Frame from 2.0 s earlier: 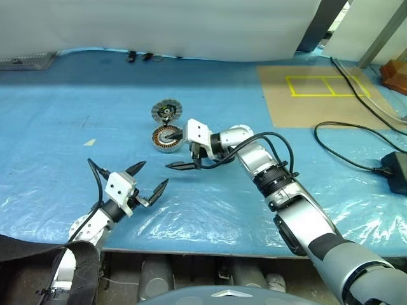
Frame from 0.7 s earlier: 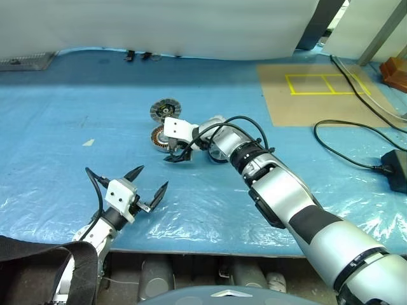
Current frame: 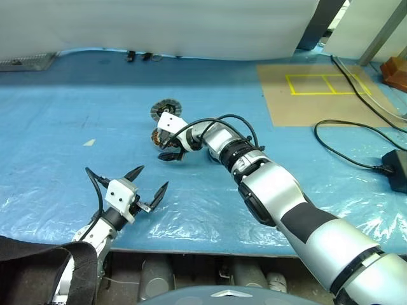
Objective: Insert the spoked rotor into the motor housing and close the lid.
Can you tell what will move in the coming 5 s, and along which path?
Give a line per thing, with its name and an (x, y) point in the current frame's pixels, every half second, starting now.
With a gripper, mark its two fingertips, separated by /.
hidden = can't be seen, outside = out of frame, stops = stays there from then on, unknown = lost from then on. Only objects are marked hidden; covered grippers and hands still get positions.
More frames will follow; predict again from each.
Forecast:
motor housing with copper coils: (167, 138) (168, 140) (168, 148) (167, 162) (167, 171) stops
round gray motor lid: (166, 111) (163, 113) (160, 123) (157, 135) (156, 143) stops
left gripper: (144, 166)/(169, 181) (147, 164)/(170, 180) (146, 165)/(169, 181) (142, 169)/(165, 187) (138, 170)/(161, 187) (128, 168)/(152, 184) (111, 177)/(138, 183) (113, 180)/(137, 182) (115, 180)/(134, 182) (117, 180)/(134, 182) (123, 181)/(129, 182)
right gripper: (160, 134)/(158, 157) (163, 138)/(162, 154) (164, 147)/(165, 160) (166, 161)/(169, 174) (167, 165)/(171, 181) (167, 144)/(167, 168) (189, 127)/(182, 150) (193, 126)/(184, 148) (193, 125)/(185, 148) (192, 124)/(183, 146) (195, 125)/(186, 147)

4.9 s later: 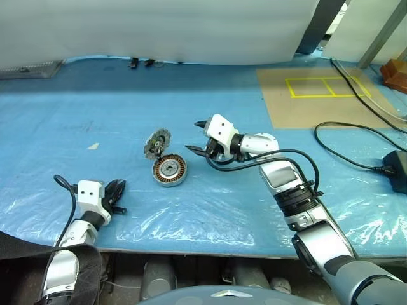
small metal ring: (121, 182) (139, 187) (168, 170) stops
left gripper: (120, 180)/(125, 181) (138, 185)/(143, 187) (165, 167)/(170, 171) (165, 166)/(170, 170) (168, 165)/(172, 168) stops
right gripper: (194, 124)/(185, 146) (200, 131)/(191, 152) (204, 149)/(198, 172) (201, 150)/(196, 172) (201, 152)/(195, 174) stops

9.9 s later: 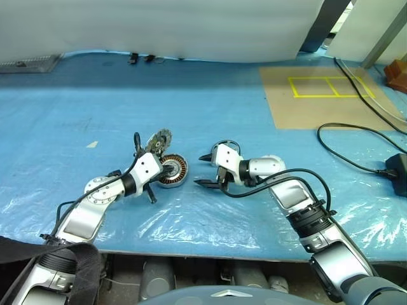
left gripper: (172, 166)/(174, 169) (179, 164)/(181, 167) (178, 164)/(180, 168) (178, 162)/(181, 164) (179, 159)/(182, 161) (178, 160)/(181, 163) (176, 163)/(178, 165) (173, 166)/(175, 168) stops

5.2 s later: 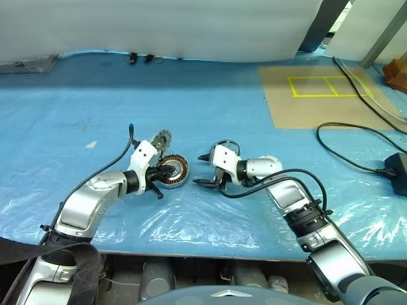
left gripper: (174, 166)/(176, 169) (174, 166)/(176, 169) (172, 165)/(174, 168) (166, 160)/(168, 163) (170, 160)/(173, 163) (173, 164)/(176, 167) (172, 167)/(174, 170) (169, 168)/(171, 171) (173, 166)/(175, 169) (174, 162)/(176, 165) (174, 157)/(177, 160)

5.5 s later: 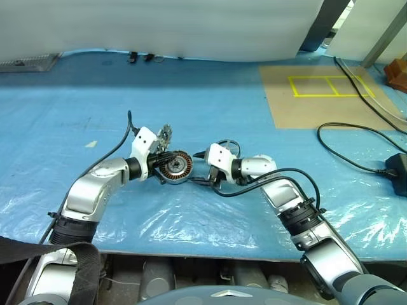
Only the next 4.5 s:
left gripper: (175, 152)/(177, 156) (181, 153)/(183, 156) (182, 160)/(184, 163) (177, 146)/(179, 149) (182, 160)/(184, 163) (175, 148)/(178, 151) (178, 141)/(179, 145) (178, 148)/(178, 152) (179, 158)/(176, 161) (189, 156)/(187, 159)
right gripper: (193, 156)/(187, 178) (196, 151)/(190, 173) (198, 150)/(191, 172) (197, 147)/(191, 170) (198, 147)/(191, 170) (198, 147)/(191, 168) (195, 146)/(189, 167) (195, 145)/(189, 168) (198, 149)/(191, 171) (196, 149)/(190, 172)

